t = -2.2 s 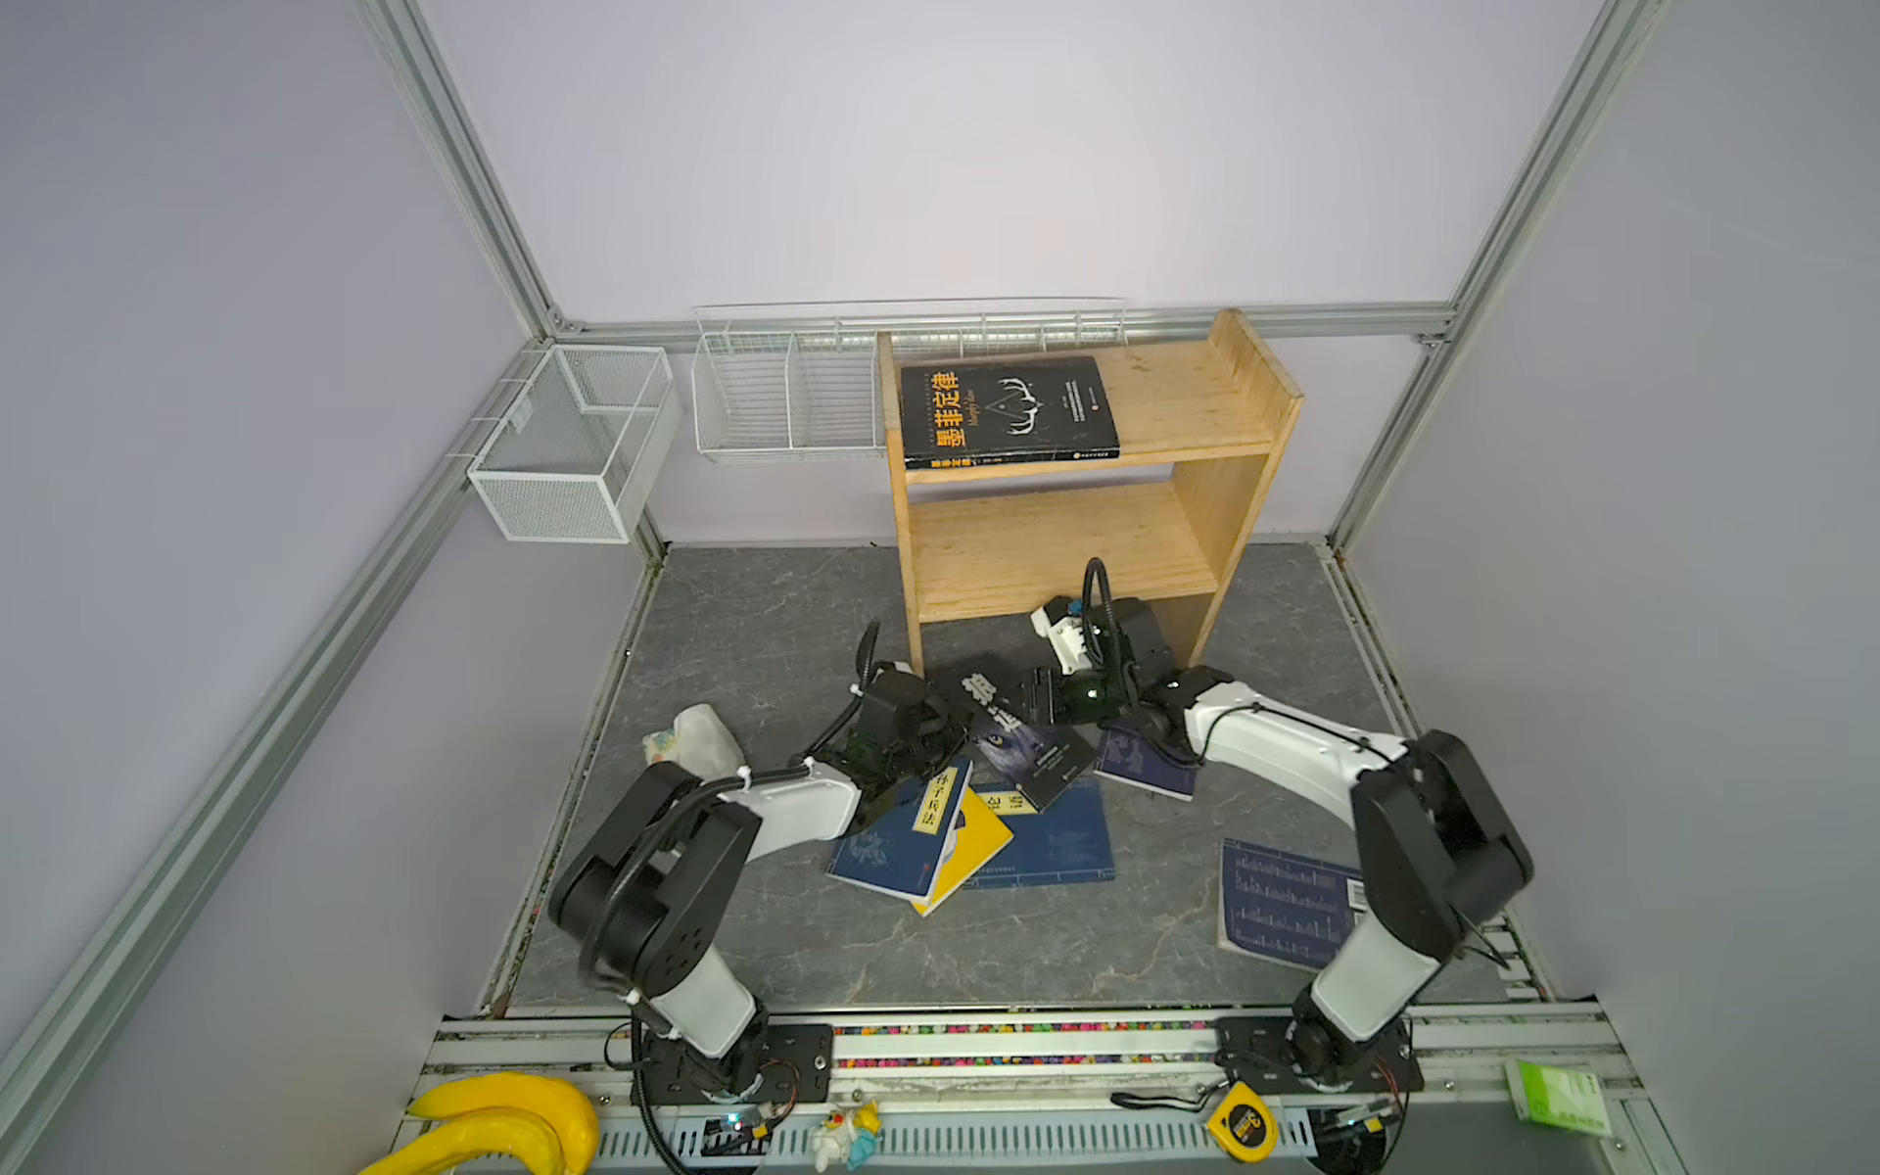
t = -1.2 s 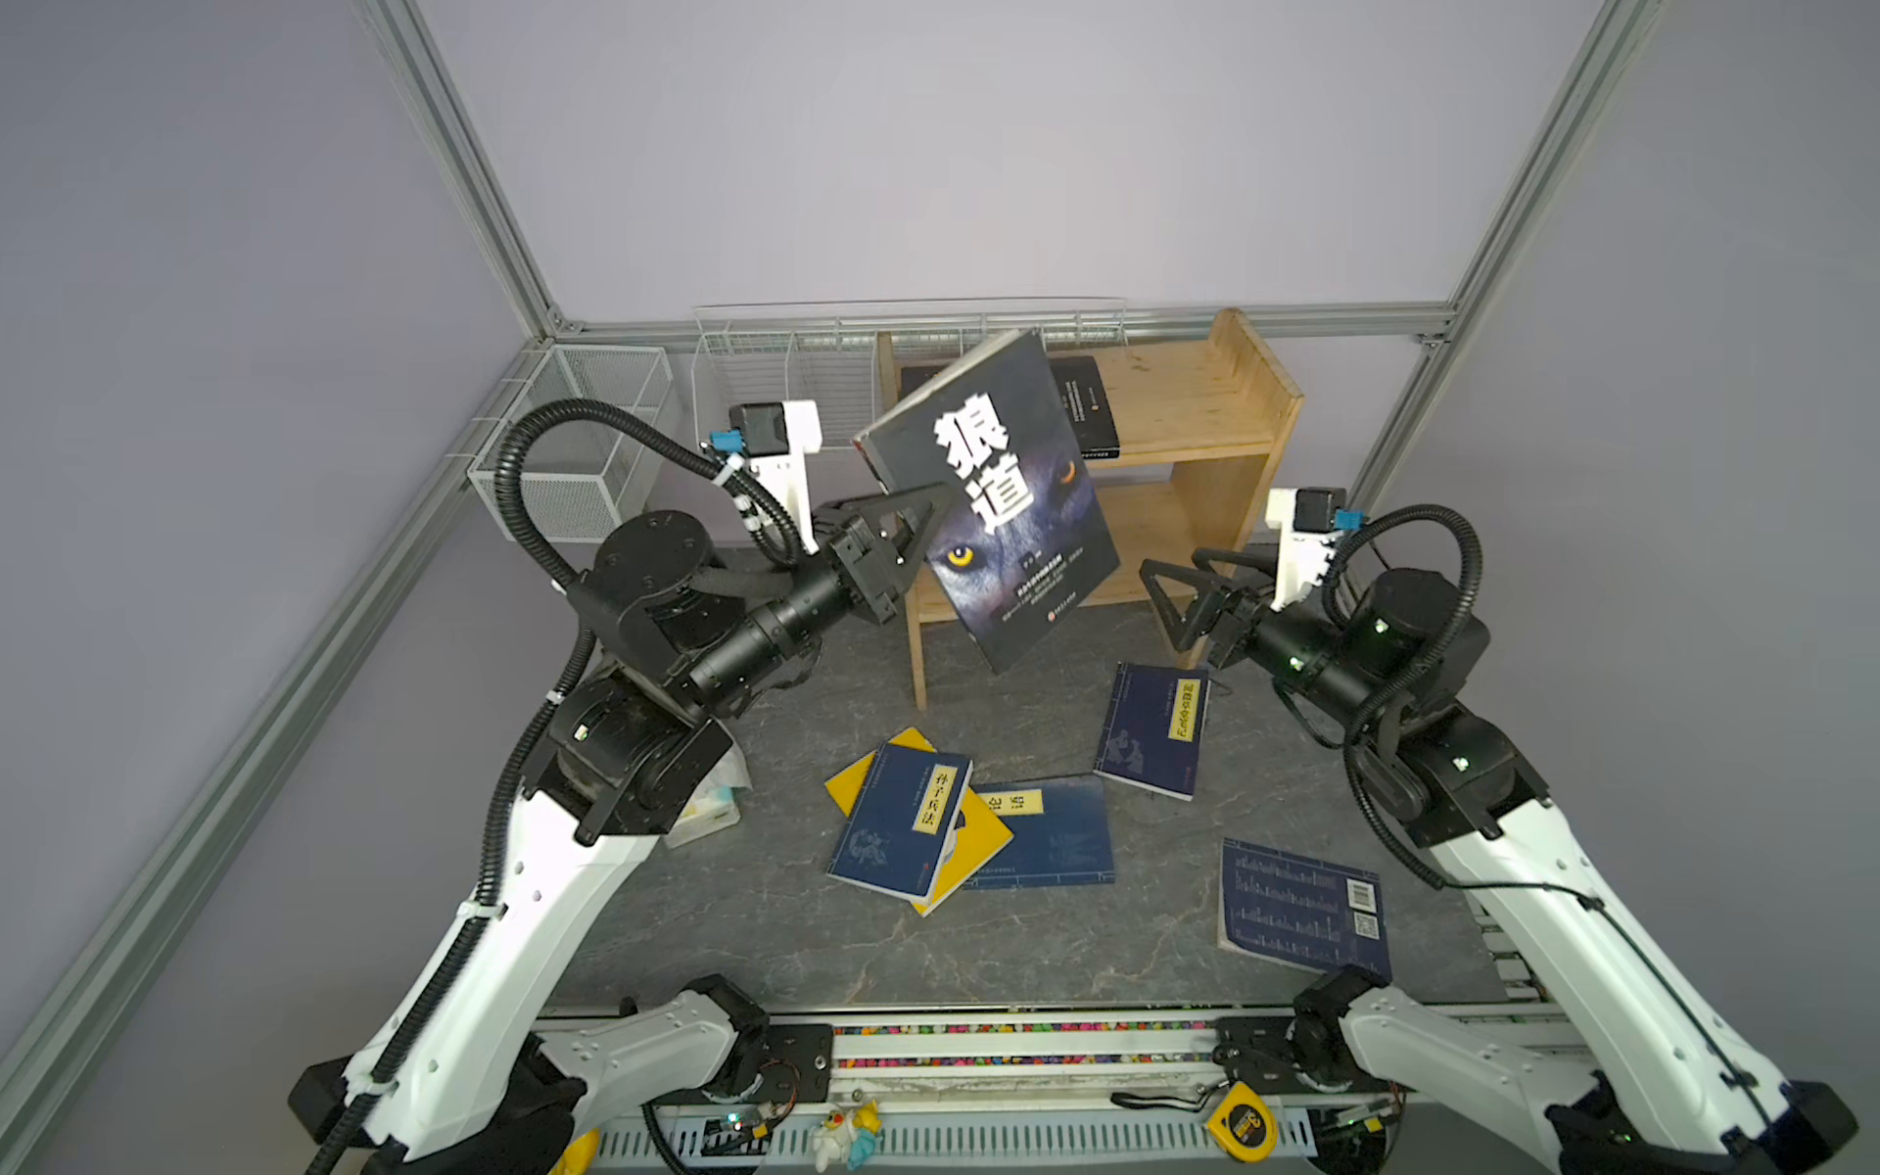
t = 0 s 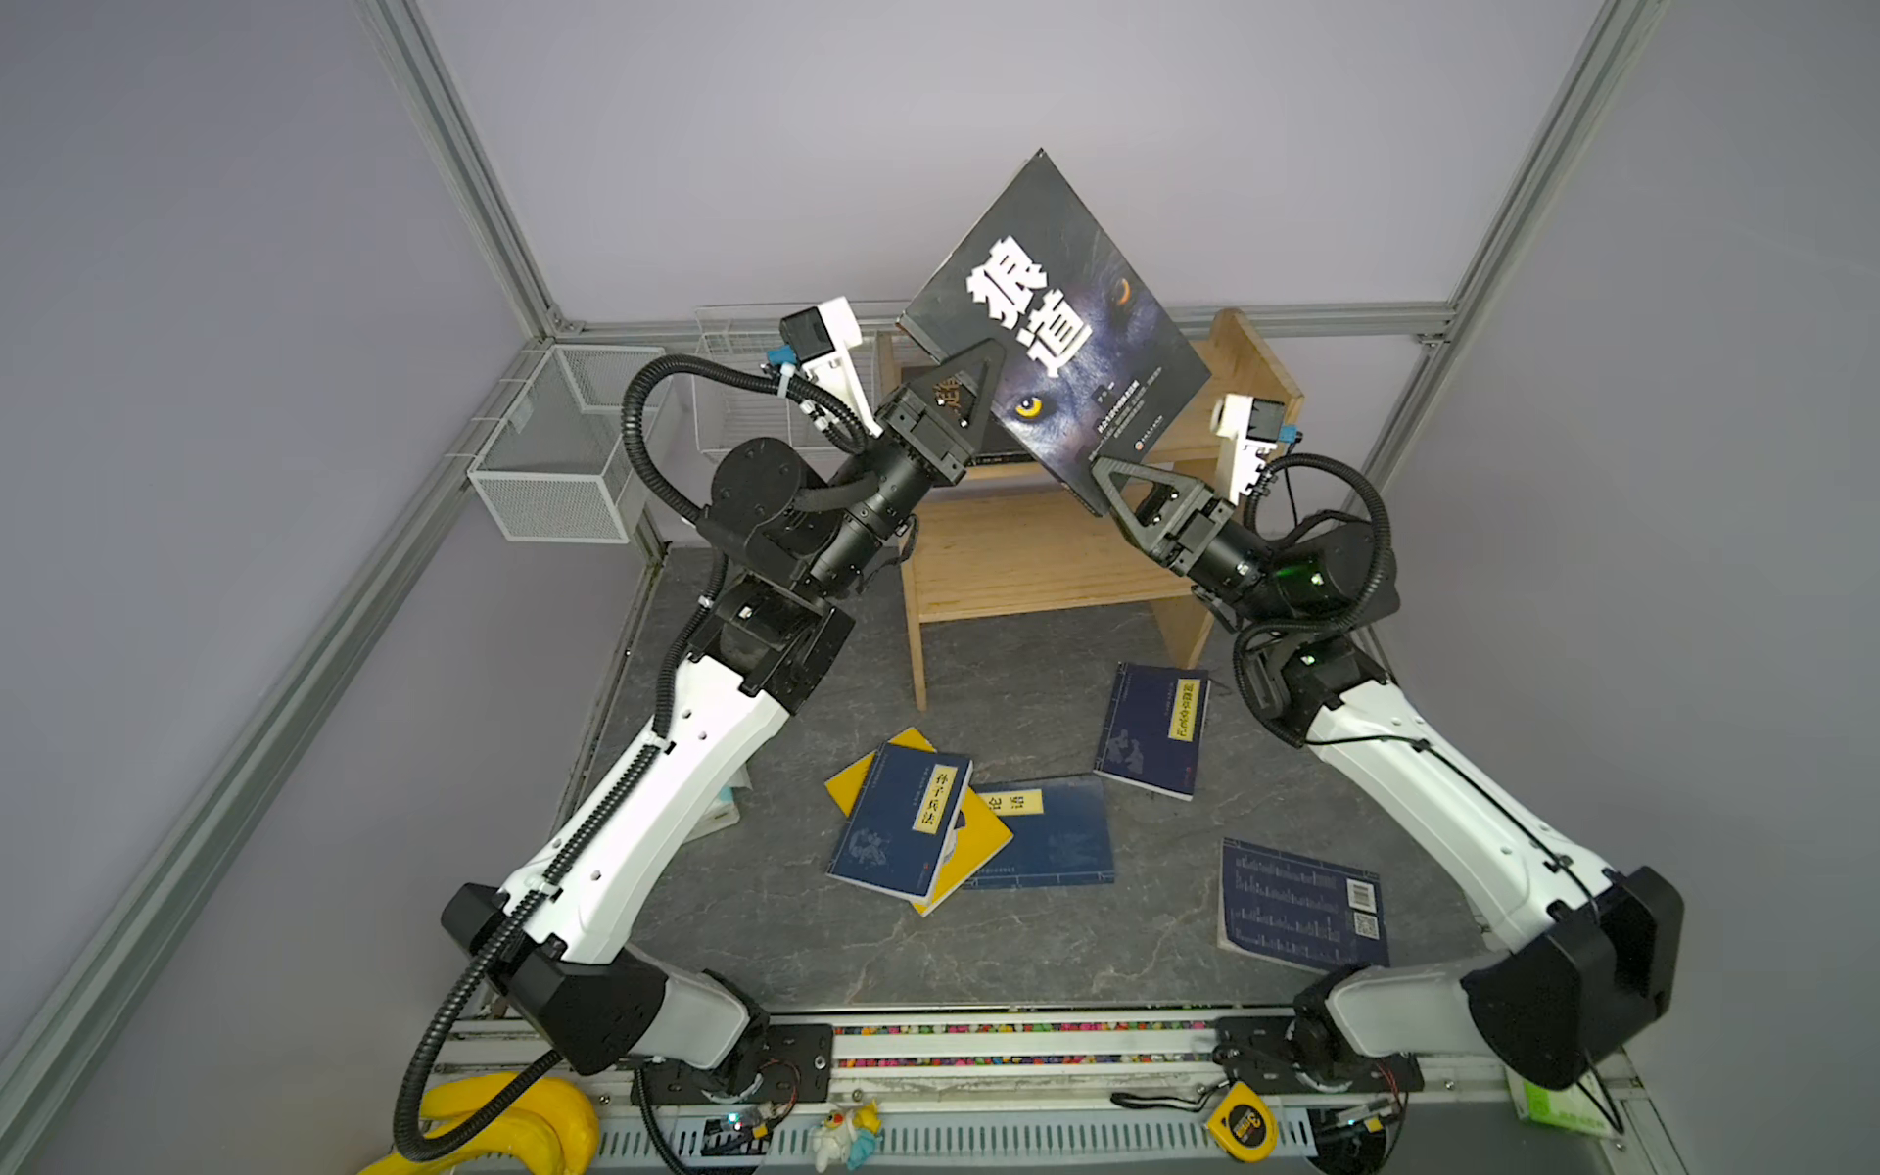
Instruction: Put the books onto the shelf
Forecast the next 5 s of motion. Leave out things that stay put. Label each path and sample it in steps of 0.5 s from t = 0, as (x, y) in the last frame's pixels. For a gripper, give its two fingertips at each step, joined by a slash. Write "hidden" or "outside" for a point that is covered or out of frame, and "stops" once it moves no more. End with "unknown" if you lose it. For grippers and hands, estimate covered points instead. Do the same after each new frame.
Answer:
dark wolf-cover book: (1054, 329) (1082, 346) (1097, 349) (1104, 344) (1034, 303) (1035, 312) (1026, 339) (1018, 345) (1014, 352) stops
robot's left gripper: (995, 354)/(1001, 351) (989, 372)/(1012, 362) (950, 361)/(977, 350) (972, 364)/(978, 362) (943, 318)/(949, 312) (955, 316)/(961, 309) (962, 355)/(968, 348) (945, 362)/(951, 356) (941, 379)/(945, 372) stops
robot's right gripper: (1094, 463)/(1088, 463) (1100, 459)/(1097, 460) (1145, 460)/(1141, 462) (1154, 444)/(1145, 449) (1180, 413)/(1194, 428) (1154, 387)/(1187, 404) (1138, 371)/(1166, 385) (1101, 390)/(1126, 400) (1097, 396)/(1122, 405) stops

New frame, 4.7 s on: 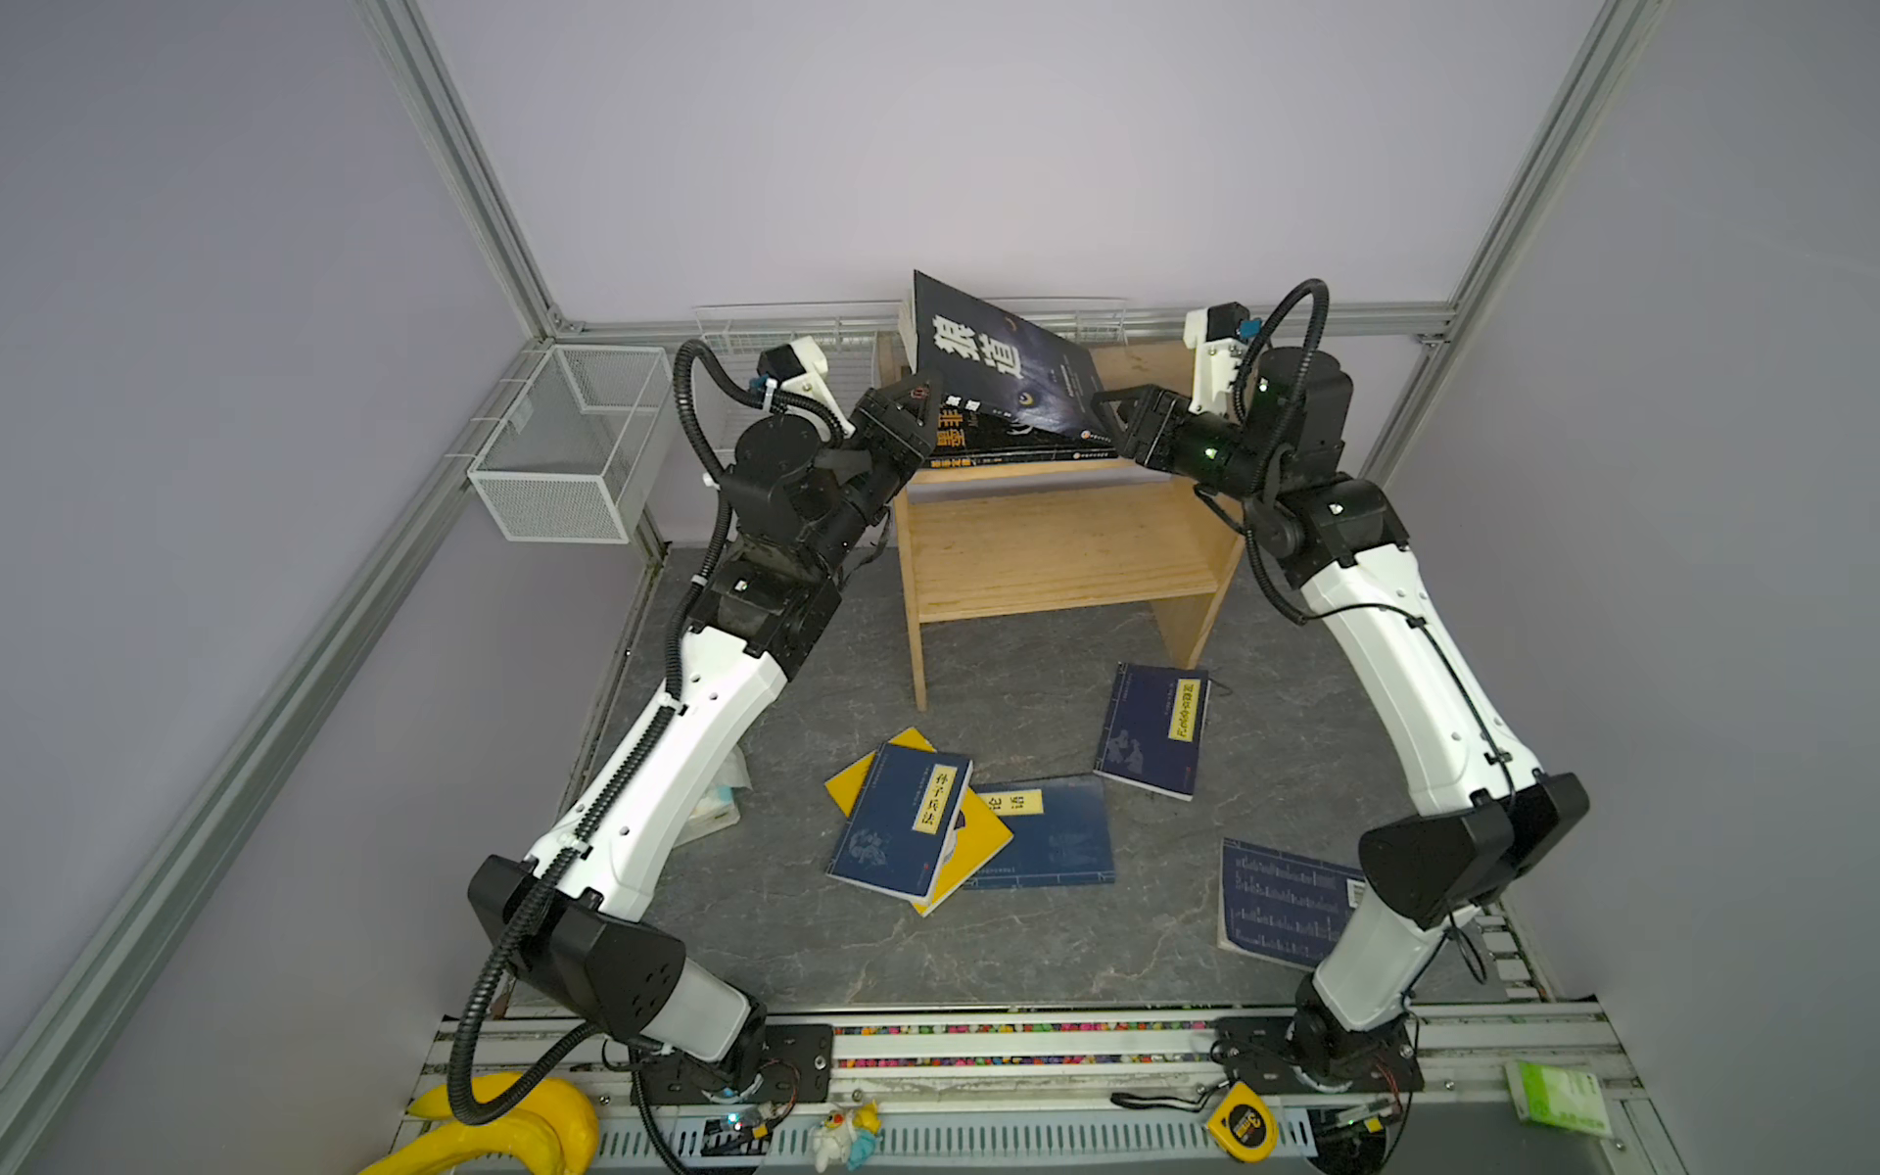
dark wolf-cover book: (1007, 361) (1007, 364) (1005, 391) stops
robot's left gripper: (933, 384)/(938, 377) (934, 390)/(939, 384) (921, 425)/(937, 405) (832, 449)/(867, 412) (853, 452)/(910, 440) (886, 446)/(938, 448) (889, 445)/(939, 448) (891, 446)/(936, 451) stops
robot's right gripper: (1094, 399)/(1120, 407) (1091, 403)/(1118, 409) (1096, 402)/(1121, 407) (1090, 406)/(1118, 410) (1075, 412)/(1116, 413) (1068, 426)/(1113, 418) (1072, 442)/(1122, 420) stops

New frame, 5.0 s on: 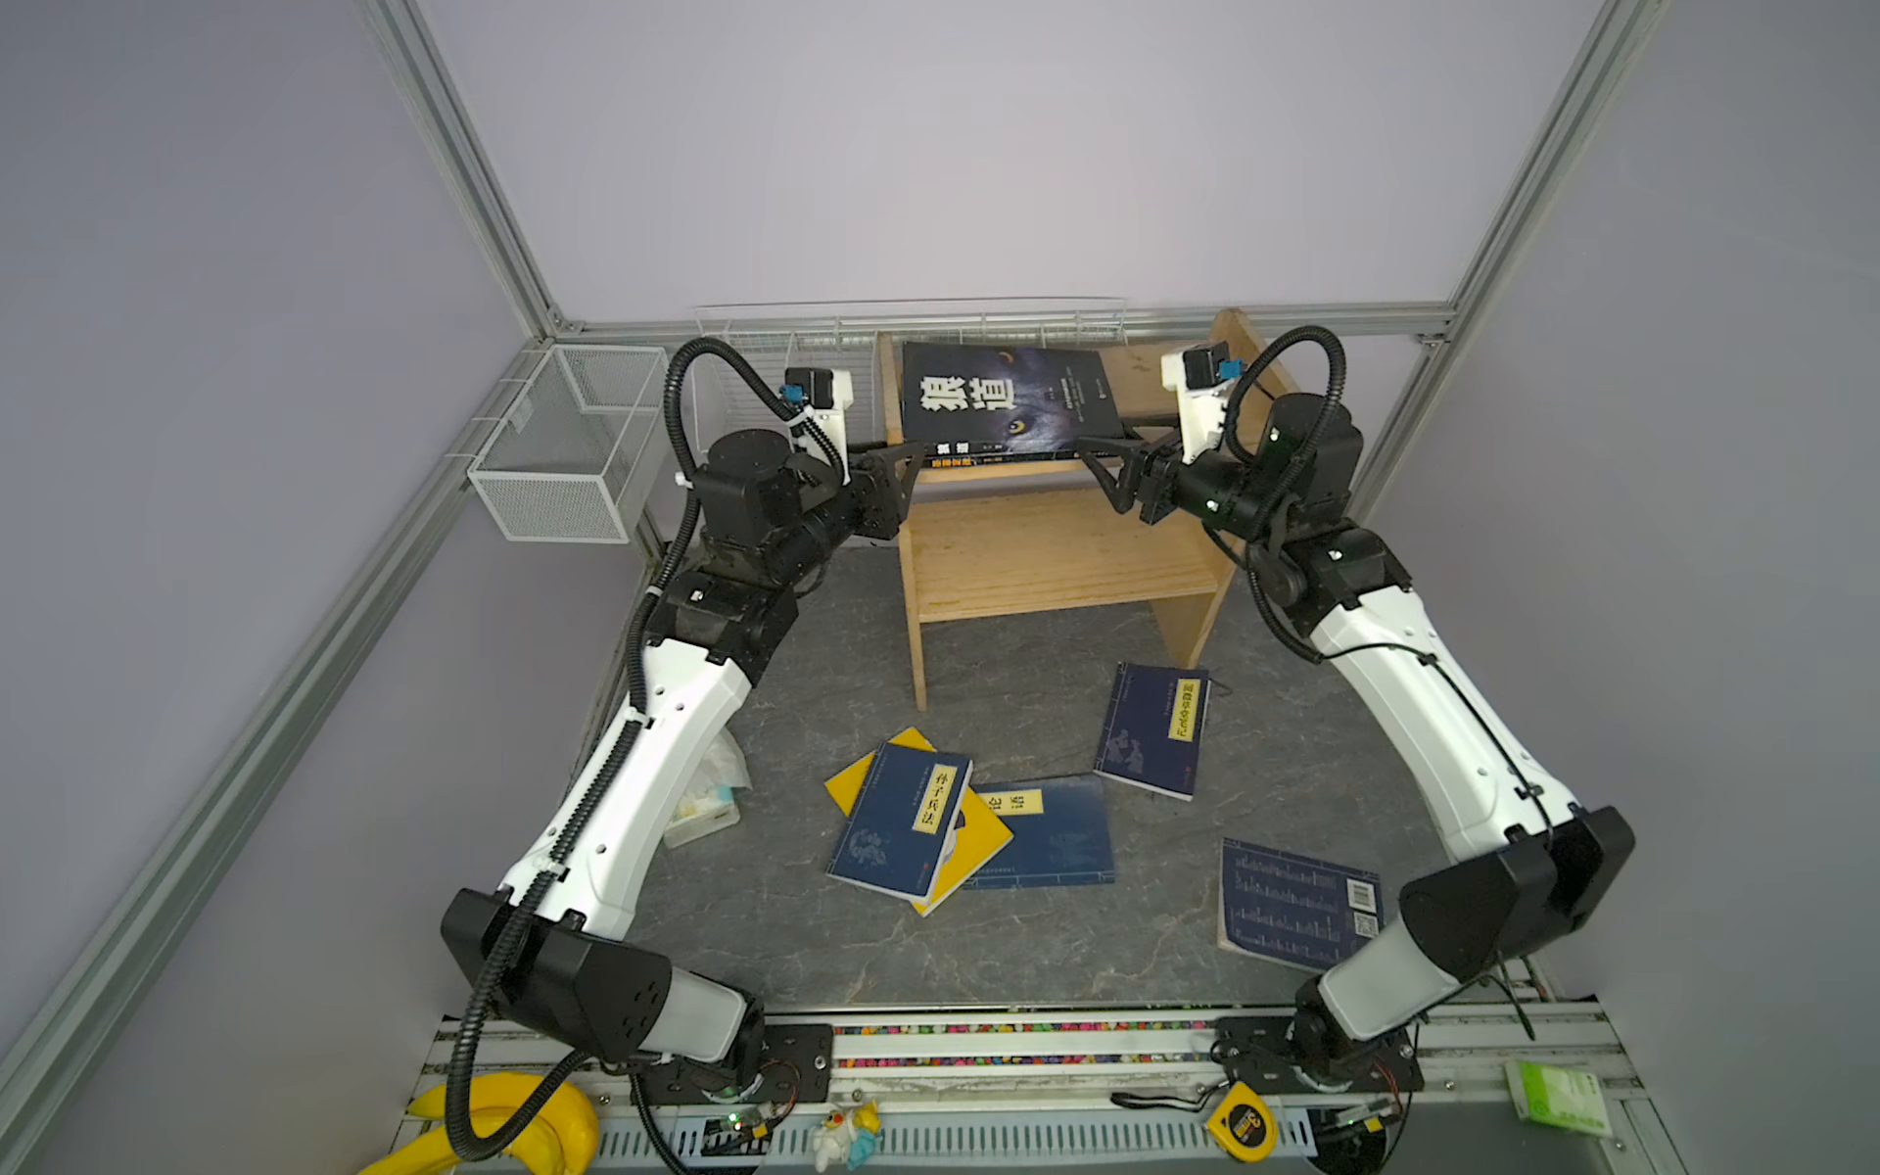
robot's left gripper: (890, 448)/(923, 452) (860, 522)/(922, 530) (837, 746)/(897, 731) (806, 844)/(861, 812) (846, 851)/(886, 825) (864, 826)/(894, 803) (850, 866)/(889, 838) (871, 855)/(896, 834) (873, 871)/(904, 837) (893, 855)/(916, 818) (905, 840)/(909, 834)
robot's right gripper: (1080, 444)/(1119, 424) (1114, 452)/(1173, 441) (1098, 650)/(1151, 646) (996, 763)/(1037, 768) (954, 789)/(983, 792) (955, 795)/(973, 797) (955, 795)/(969, 795) (948, 787)/(962, 787) stops

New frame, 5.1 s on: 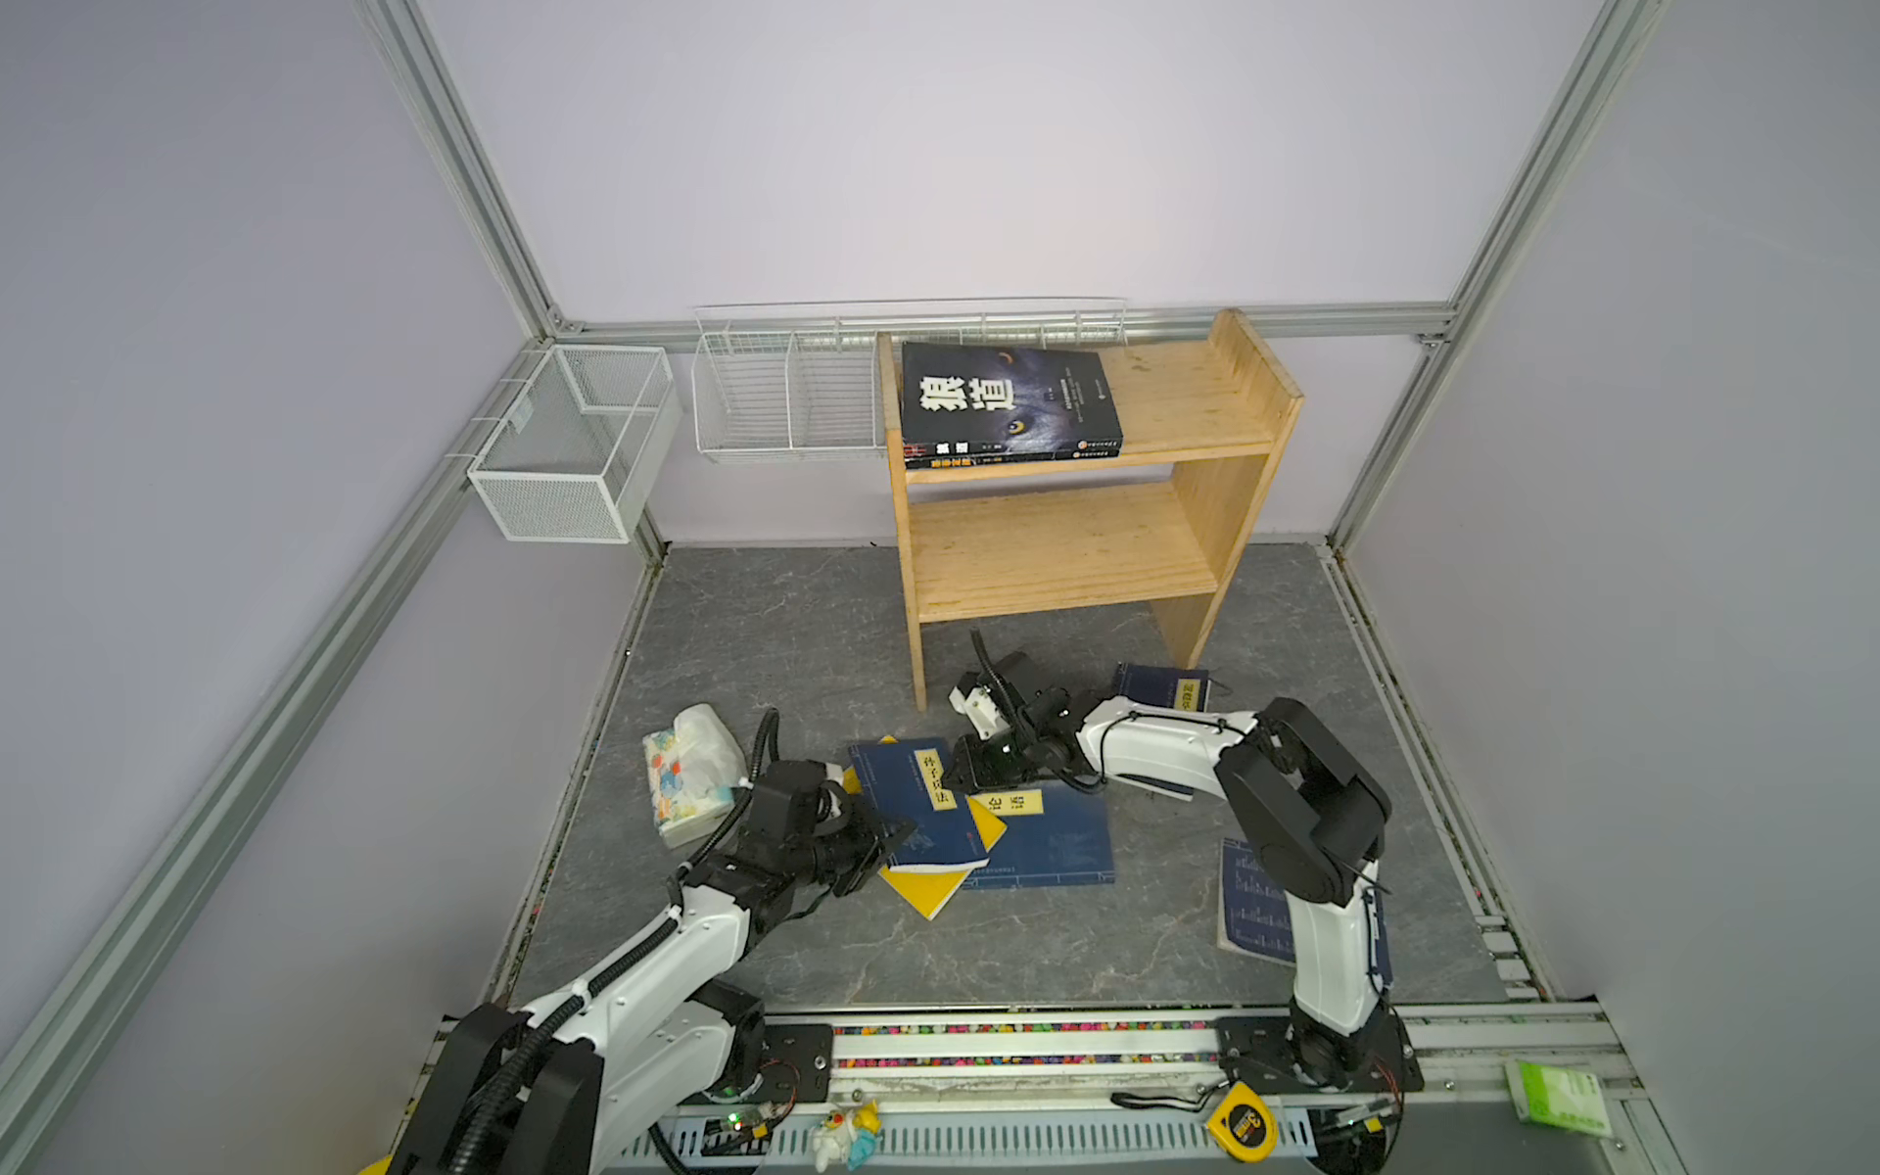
blue book with yellow label: (916, 805) (933, 715) (984, 640) (1014, 579) (1031, 564) (1044, 564) (1050, 564) (1039, 575) (1030, 579) (1012, 567) (1005, 567)
robot's left gripper: (907, 832)/(911, 827) (912, 748)/(916, 746) (970, 676)/(975, 674) (1010, 614)/(1013, 612) (1032, 594)/(1035, 590) (1045, 600)/(1048, 596) (1035, 608)/(1050, 595) (968, 566)/(980, 556) (967, 568)/(970, 565) (956, 563)/(959, 560) (952, 573)/(955, 569)
robot's right gripper: (943, 783)/(958, 782) (970, 687)/(1015, 682) (1105, 657)/(1159, 664) (1061, 683)/(1085, 701) (1040, 632)/(1051, 649) (1048, 615)/(1049, 618) (1057, 612)/(1058, 614) (1067, 627)/(1067, 628) (1081, 627)/(1088, 637) (1054, 629)/(1061, 642) (1051, 619)/(1054, 626)

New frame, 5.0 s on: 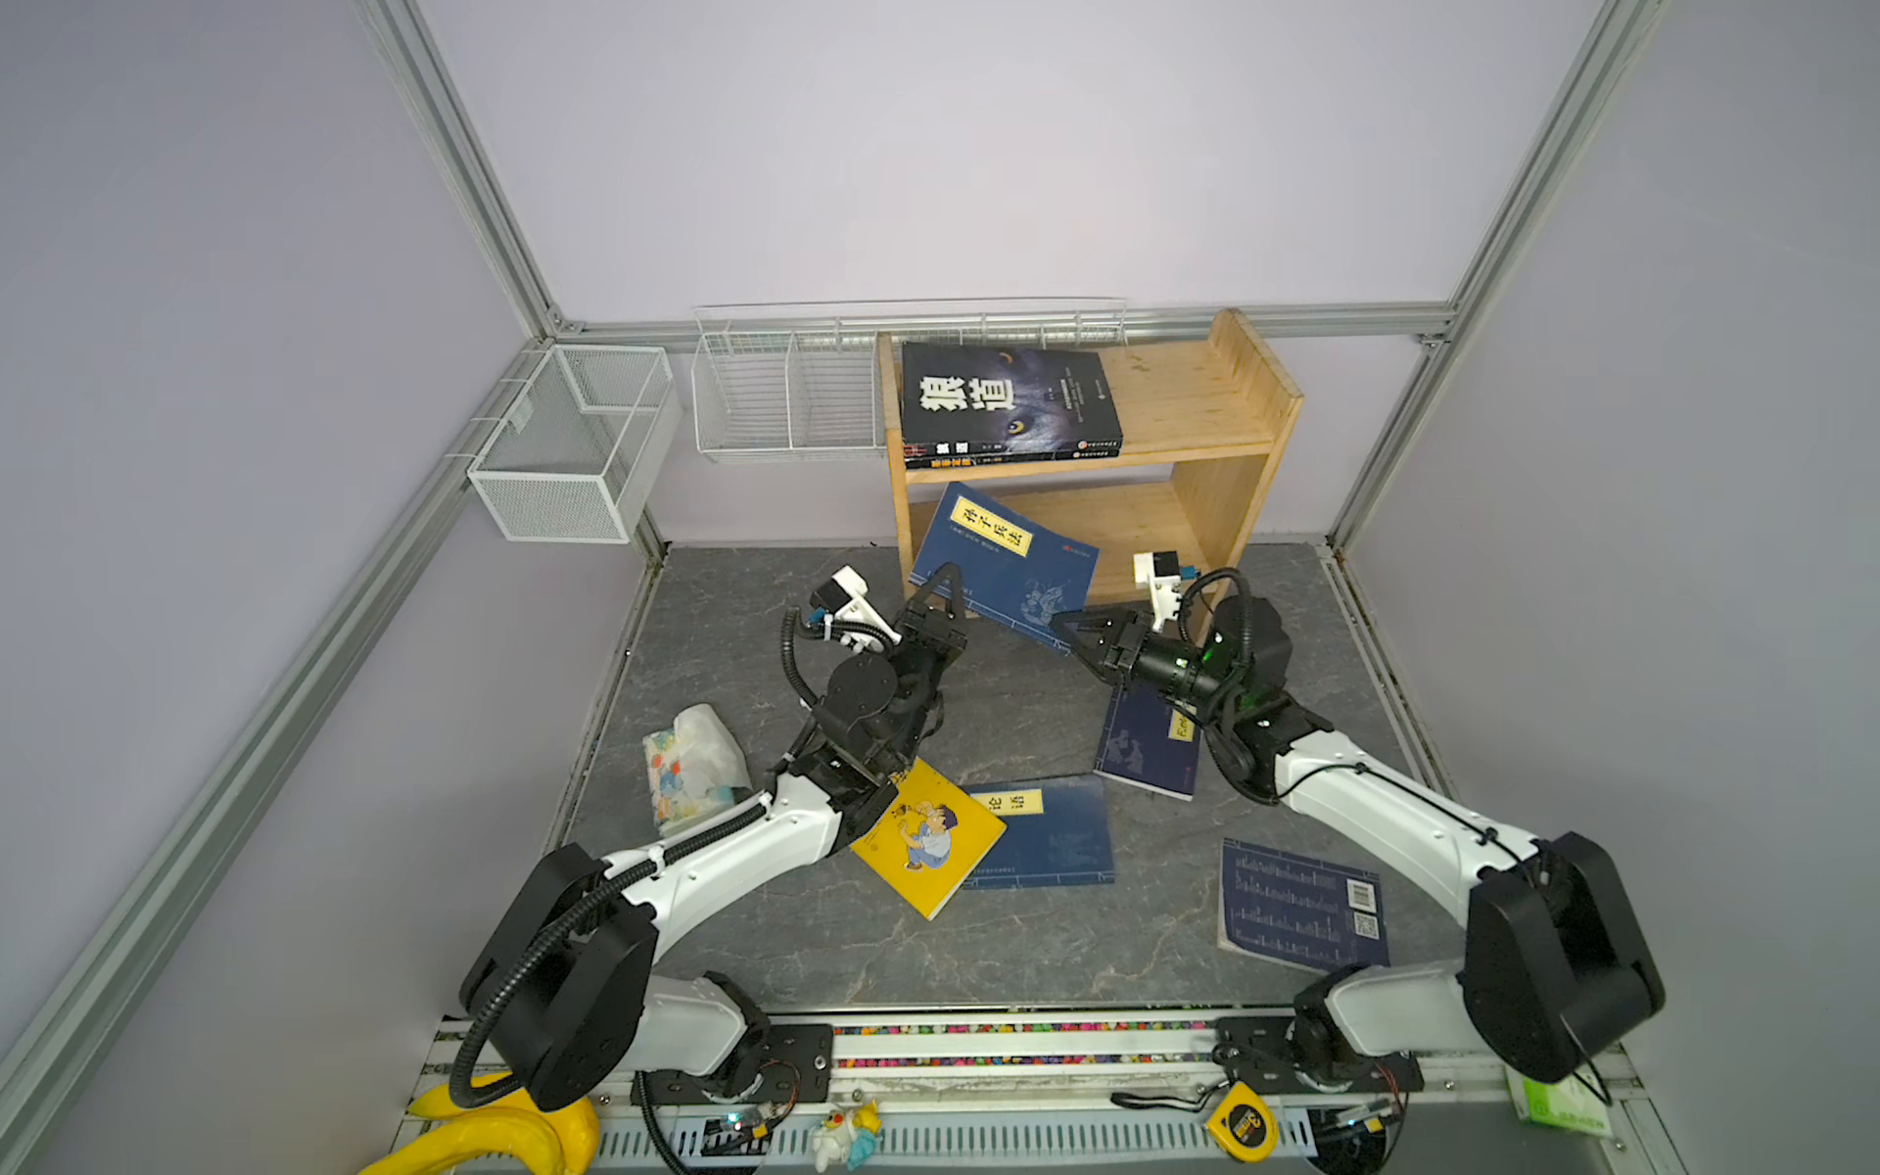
robot's left gripper: (952, 573)/(955, 569) (948, 621)/(971, 596) (838, 650)/(876, 613) (869, 656)/(925, 636) (870, 657)/(927, 638) (869, 648)/(928, 627) (879, 611)/(940, 592) (877, 575)/(919, 558) stops
robot's right gripper: (1051, 619)/(1054, 626) (1060, 589)/(1063, 591) (1053, 602)/(1056, 604) (1048, 572)/(1053, 575) (1048, 556)/(1053, 559) (1050, 546)/(1053, 549) (1042, 551)/(1045, 554) (1040, 558)/(1043, 561) (1029, 562)/(1032, 565) stops

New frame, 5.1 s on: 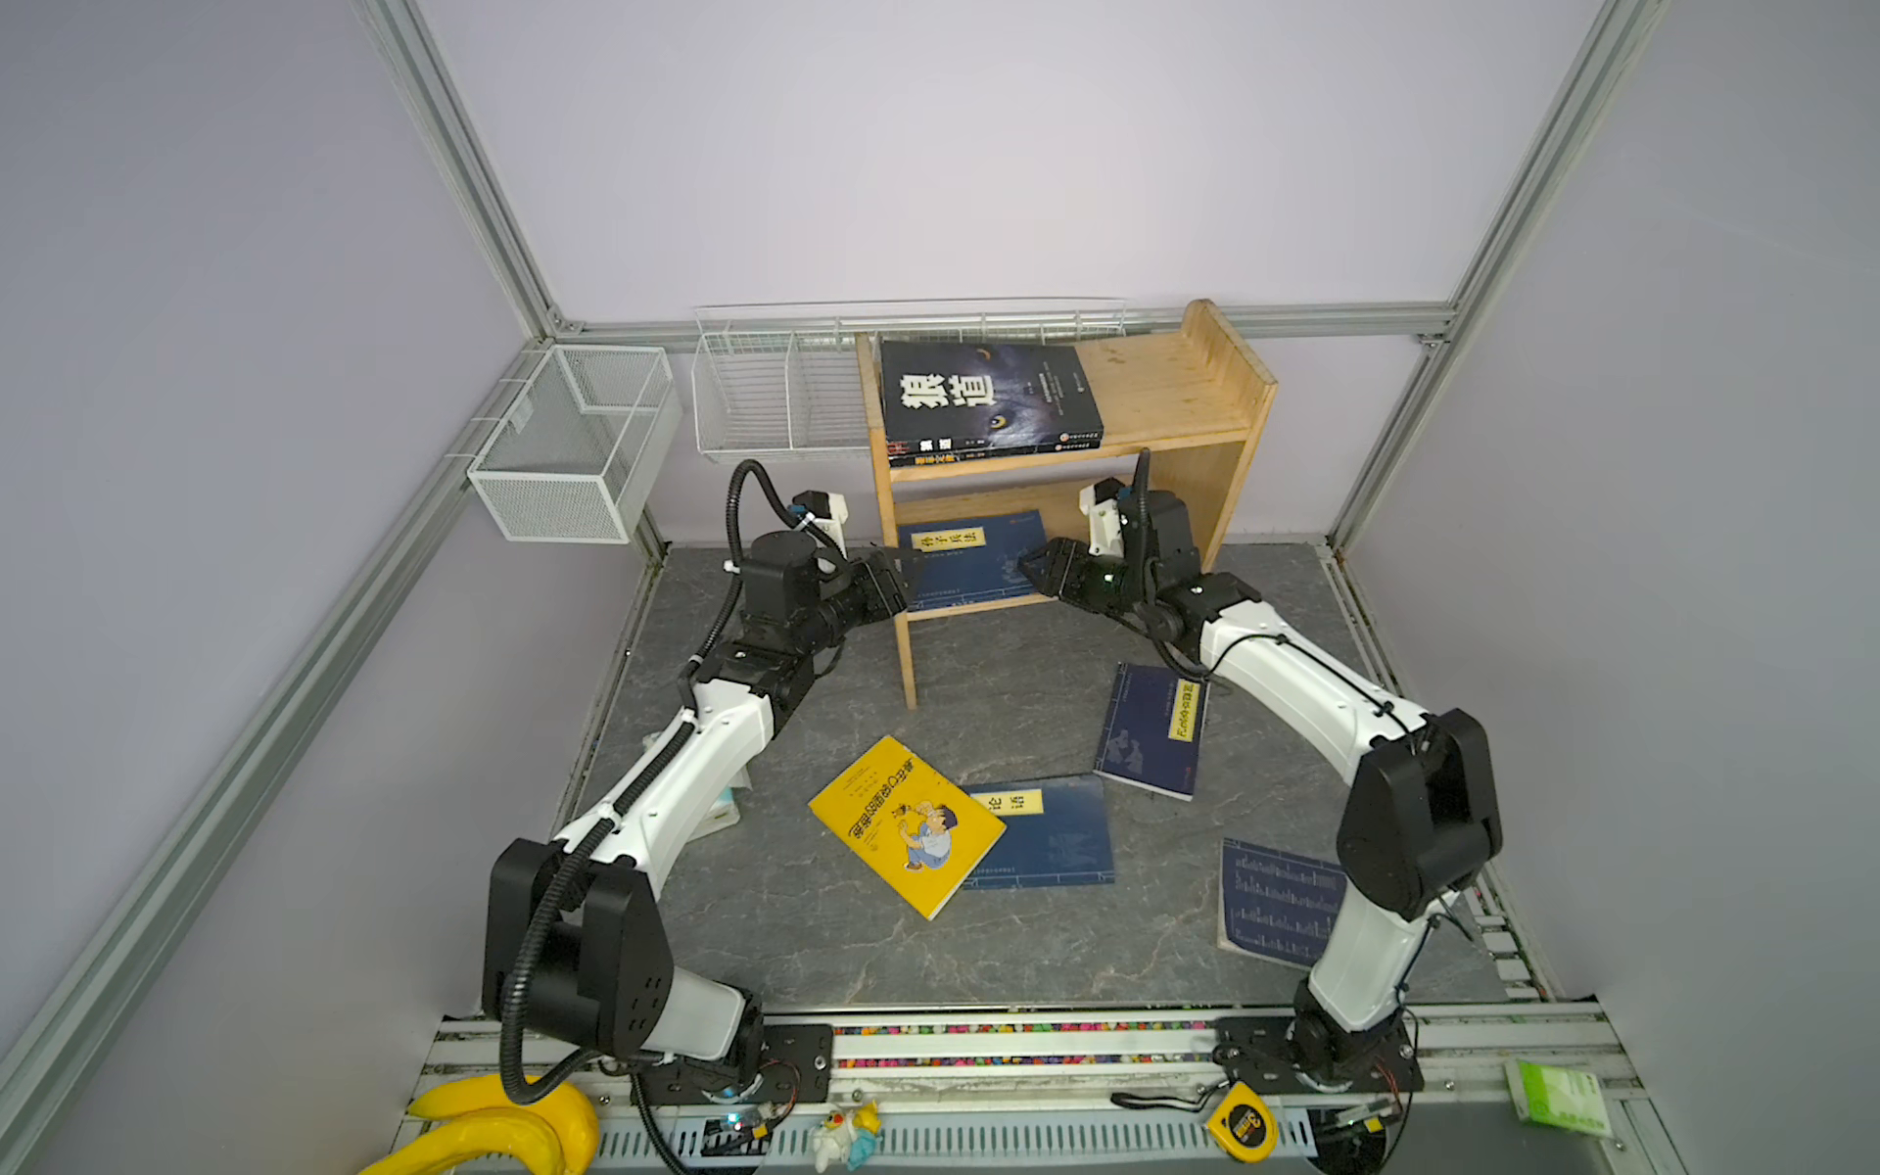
yellow book: (908, 825) (908, 825) (908, 825) (908, 825) (908, 825) (908, 825) (908, 825) (908, 825) (909, 824) (916, 814) (939, 781)
robot's left gripper: (883, 565)/(917, 555) (883, 565)/(916, 555) (882, 565)/(915, 555) (882, 564)/(913, 556) (877, 567)/(909, 557) (808, 643)/(847, 625) (815, 804)/(849, 769) (826, 865)/(862, 825) (837, 848)/(871, 808) (857, 816)/(883, 777) (834, 806)/(864, 764)
robot's right gripper: (1020, 562)/(1047, 574) (1033, 565)/(1057, 571) (1027, 560)/(1047, 565) (1018, 558)/(1046, 565) (1025, 555)/(1060, 557) (1026, 629)/(1060, 625) (985, 760)/(1023, 752) (940, 783)/(979, 775) (929, 793)/(966, 785) (912, 796)/(932, 795) (936, 774)/(941, 773)

